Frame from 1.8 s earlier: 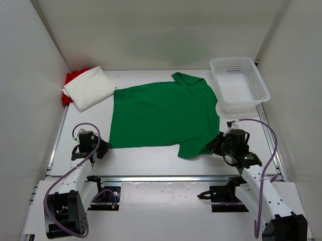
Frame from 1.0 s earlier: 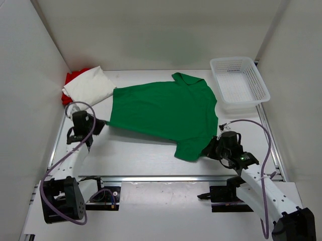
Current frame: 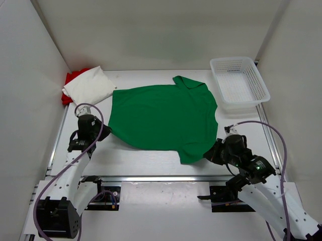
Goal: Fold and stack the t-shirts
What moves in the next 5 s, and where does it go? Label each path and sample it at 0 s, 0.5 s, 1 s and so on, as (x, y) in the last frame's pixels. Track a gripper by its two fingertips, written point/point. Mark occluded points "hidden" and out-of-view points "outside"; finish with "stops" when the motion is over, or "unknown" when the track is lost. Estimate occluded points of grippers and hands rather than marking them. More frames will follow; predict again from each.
green t-shirt: (167, 118) (168, 117) (169, 115) (170, 115) (170, 112) (173, 45) (170, 69) (168, 93) (165, 115) (165, 111) (165, 106)
robot's left gripper: (110, 128)/(110, 128) (114, 125)/(114, 125) (80, 38)/(80, 38) (106, 64)/(106, 64) (116, 62)/(116, 62) (91, 32)/(91, 32) (105, 108)/(105, 108) (108, 135)/(108, 135) (111, 136)/(111, 136) (109, 121)/(109, 121) (109, 115)/(109, 115)
robot's right gripper: (204, 155)/(204, 155) (206, 150)/(206, 150) (212, 60)/(212, 60) (238, 31)/(238, 31) (207, 49)/(207, 49) (231, 6)/(231, 6) (212, 125)/(212, 125) (204, 152)/(204, 152) (209, 149)/(209, 149) (214, 121)/(214, 121) (212, 103)/(212, 103)

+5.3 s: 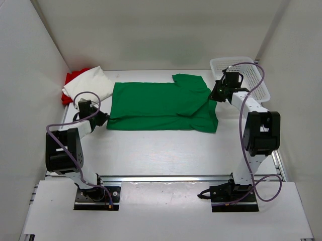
green t-shirt: (164, 105) (164, 105) (164, 105) (164, 104) (164, 104) (165, 107) (165, 113) (166, 119) stops
robot's left gripper: (109, 116)/(109, 116) (104, 116)/(108, 110) (109, 134)/(113, 129) (113, 130)/(113, 129) (111, 128)/(111, 128) (111, 130)/(114, 126) (113, 127)/(113, 127) (109, 140)/(109, 140) (109, 148)/(116, 142) (142, 133)/(145, 132) (148, 141)/(151, 140)
robot's right gripper: (209, 97)/(209, 97) (209, 97)/(212, 98) (214, 124)/(217, 125) (212, 122)/(212, 122) (216, 111)/(218, 113) (216, 123)/(219, 125) (216, 126)/(216, 126) (222, 144)/(222, 144) (217, 143)/(221, 147) (192, 138)/(195, 139) (189, 133)/(192, 134)

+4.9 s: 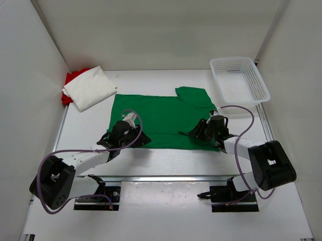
green t-shirt: (166, 121) (166, 121) (166, 121) (165, 122) (162, 130) (162, 131) stops
robot's left gripper: (148, 140)/(151, 140) (147, 141)/(150, 140) (148, 143)/(150, 142) (143, 143)/(144, 142) (135, 155)/(137, 154) (145, 139)/(148, 138) (150, 145)/(152, 144) (150, 144)/(152, 143) (148, 142)/(151, 141) (143, 133)/(146, 132) (143, 133)/(146, 132)
robot's right gripper: (189, 133)/(192, 134) (185, 124)/(188, 125) (183, 119)/(183, 119) (177, 141)/(177, 141) (177, 151)/(178, 150) (196, 96)/(197, 96) (196, 94)/(202, 95) (198, 100)/(198, 100) (189, 126)/(193, 126) (191, 116)/(193, 116) (181, 112)/(185, 113)

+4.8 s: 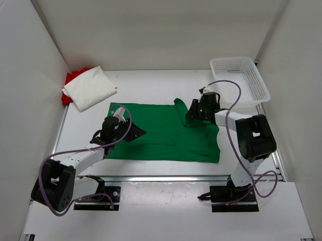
robot's left gripper: (143, 133)/(146, 132) (143, 133)/(146, 132) (143, 133)/(146, 132) (142, 132)/(144, 130) (133, 117)/(136, 115) (111, 108)/(117, 103) (107, 103)/(114, 99) (109, 103)/(114, 100) (112, 102)/(112, 102) (111, 106)/(111, 106) (106, 113)/(106, 113)
robot's right gripper: (186, 115)/(189, 116) (175, 109)/(179, 109) (186, 115)/(189, 115) (177, 119)/(181, 119) (177, 114)/(177, 114) (197, 88)/(197, 88) (198, 95)/(198, 95) (197, 96)/(197, 96) (199, 96)/(199, 96) (201, 102)/(201, 102) (205, 122)/(205, 122)

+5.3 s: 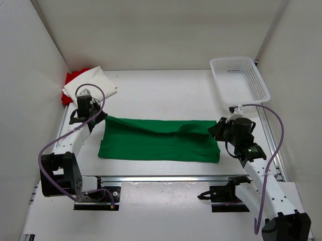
robot's left gripper: (105, 114)/(105, 114) (103, 130)/(108, 127) (126, 124)/(131, 122) (138, 138)/(141, 137) (139, 137)/(143, 136) (139, 136)/(143, 135) (140, 135)/(143, 134) (138, 134)/(141, 133) (142, 133)/(145, 132) (138, 130)/(141, 127) (129, 135)/(130, 132)
robot's right gripper: (209, 129)/(209, 129) (207, 147)/(207, 147) (197, 148)/(197, 148) (178, 144)/(180, 143) (181, 146)/(183, 145) (182, 145)/(182, 145) (181, 145)/(181, 145) (171, 155)/(173, 154) (189, 139)/(189, 139) (207, 132)/(211, 134) (212, 123)/(213, 123)

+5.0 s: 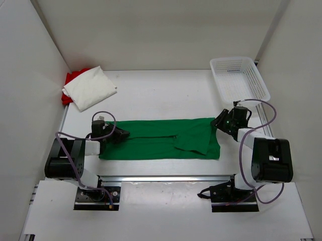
green t-shirt: (160, 139) (160, 139) (149, 118) (148, 114) (147, 111) (150, 114) (172, 122) (171, 122) (170, 122) (170, 118) (172, 110)
robot's left gripper: (128, 135)/(129, 132) (141, 123)/(144, 121) (141, 130)/(144, 129) (136, 137)/(140, 136) (131, 132)/(135, 131) (137, 135)/(140, 134) (141, 159)/(148, 159) (154, 164)/(160, 164) (150, 169)/(150, 169) (151, 138)/(151, 138) (154, 117)/(154, 117)
robot's right gripper: (212, 122)/(214, 123) (196, 128)/(196, 128) (170, 103)/(170, 103) (157, 109)/(162, 108) (144, 137)/(149, 137) (162, 138)/(162, 138) (193, 145)/(197, 146) (197, 162)/(198, 162) (189, 173)/(189, 173) (194, 134)/(194, 134) (191, 113)/(191, 113)

